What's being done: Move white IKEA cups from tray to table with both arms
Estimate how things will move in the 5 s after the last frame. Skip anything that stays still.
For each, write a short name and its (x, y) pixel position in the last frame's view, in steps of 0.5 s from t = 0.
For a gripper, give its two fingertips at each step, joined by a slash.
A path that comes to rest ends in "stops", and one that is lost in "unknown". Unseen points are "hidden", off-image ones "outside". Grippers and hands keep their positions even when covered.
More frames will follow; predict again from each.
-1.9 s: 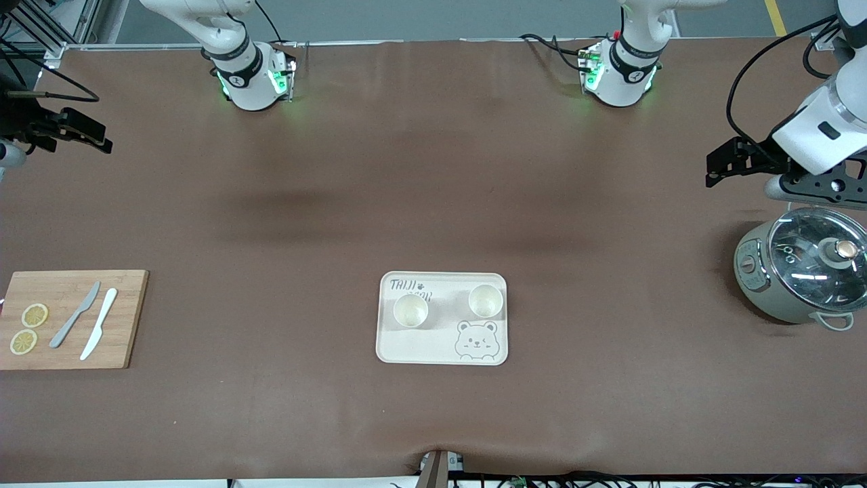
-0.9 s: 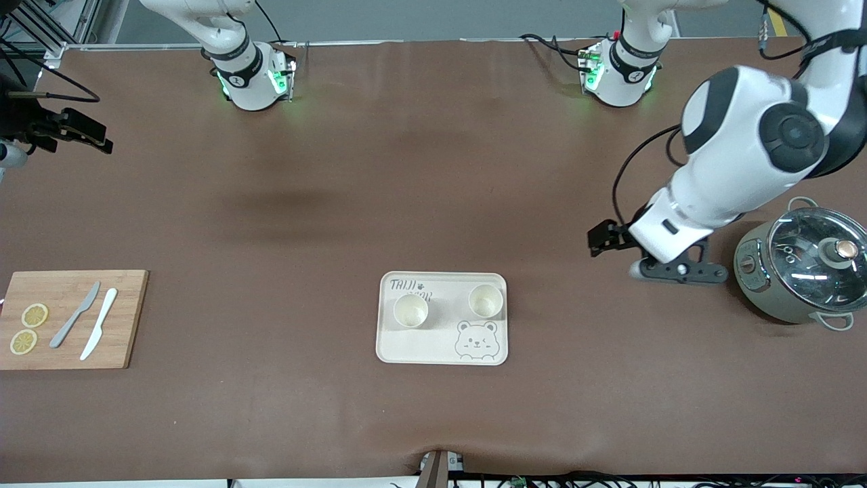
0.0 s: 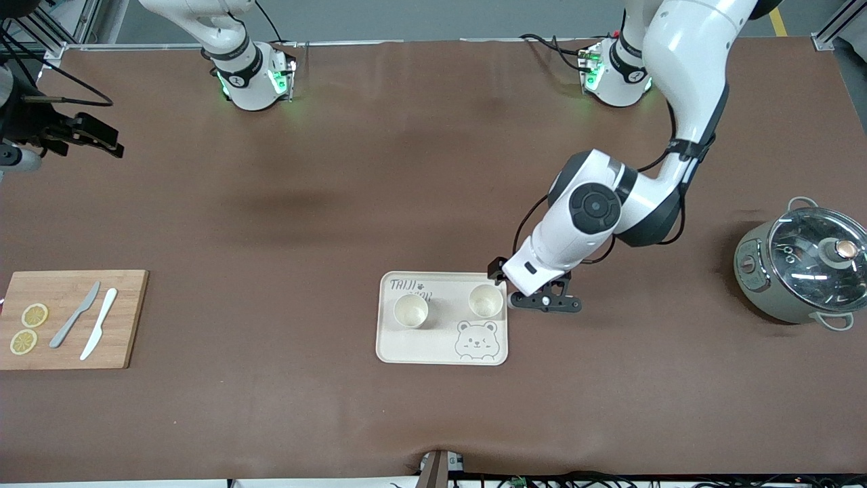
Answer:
white cup: (485, 301) (485, 301) (485, 301) (485, 301) (485, 301) (485, 307) (509, 298) (547, 279) (615, 245) (645, 206) (642, 193)
robot's left gripper: (498, 281)/(538, 285) (487, 300)/(525, 304) (482, 306)/(520, 311) (482, 309)/(519, 313) (483, 312)/(514, 314) (494, 315)/(498, 315) (504, 308)/(506, 308) (565, 282)/(567, 282) (628, 252)/(630, 252) (665, 206)/(667, 206) (656, 202)/(657, 203)
robot's right gripper: (70, 152)/(121, 153) (113, 153)/(164, 159) (110, 164)/(161, 170) (168, 188)/(213, 194) (286, 231)/(327, 243) (336, 259)/(374, 272) (356, 288)/(392, 301) (360, 296)/(396, 307) (373, 297)/(408, 306) (376, 301)/(411, 310) (378, 303)/(412, 312)

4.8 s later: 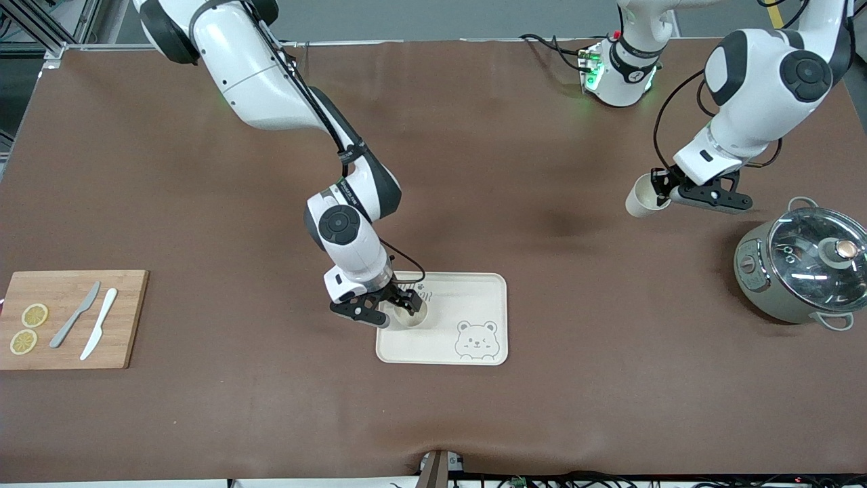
white cup: (646, 195) (637, 191) (637, 189) (631, 194) (628, 199) stops
white cup: (410, 310) (410, 310) (410, 310) (410, 310) (410, 310) (408, 308) (405, 308) (401, 308) (366, 298) (296, 282) (233, 274)
robot's left gripper: (659, 203)/(661, 203) (648, 198)/(650, 198) (648, 196)/(649, 196) (642, 200)/(643, 201) (637, 206)/(639, 206) (636, 210)/(637, 211) (631, 209)/(642, 213) (624, 205)/(657, 215) (627, 201)/(660, 211) (637, 200)/(671, 211) (639, 212)/(676, 221)
robot's right gripper: (378, 303)/(411, 312) (379, 302)/(413, 311) (383, 299)/(417, 308) (383, 300)/(415, 308) (390, 303)/(410, 308) (395, 308)/(400, 310) (396, 309)/(398, 310) (391, 310)/(392, 311) (358, 301)/(359, 301) (291, 284)/(292, 284) (215, 281)/(217, 281)

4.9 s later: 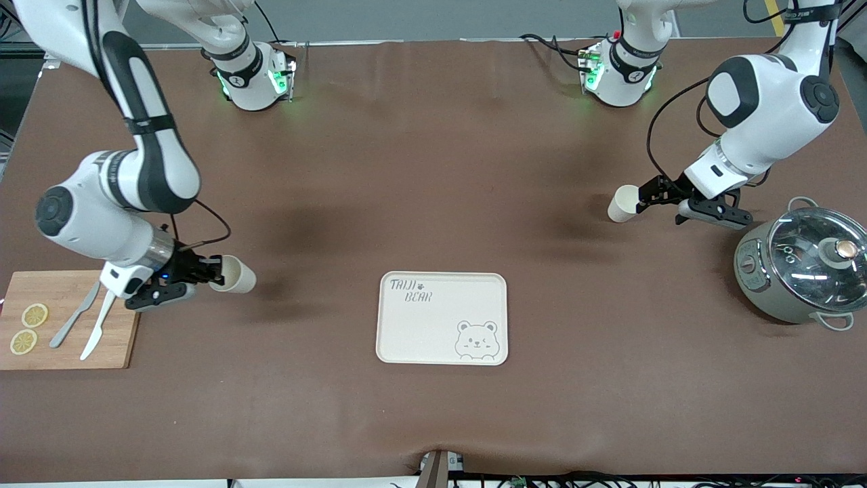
robot's left gripper: (639, 211)/(675, 221) (658, 205)/(703, 211) (656, 216)/(707, 223) (674, 221)/(733, 230) (667, 233)/(724, 242) (656, 239)/(709, 248) (657, 244)/(710, 253) (660, 246)/(713, 254) (686, 236)/(742, 243) (703, 189)/(762, 197) (704, 180)/(764, 188)
robot's right gripper: (221, 282)/(222, 281) (221, 286)/(223, 286) (229, 286)/(230, 286) (228, 289)/(229, 289) (215, 295)/(235, 288) (183, 289)/(218, 275) (116, 247)/(162, 246) (107, 257)/(155, 261) (86, 279)/(135, 285) (87, 283)/(136, 288) (80, 283)/(130, 286)

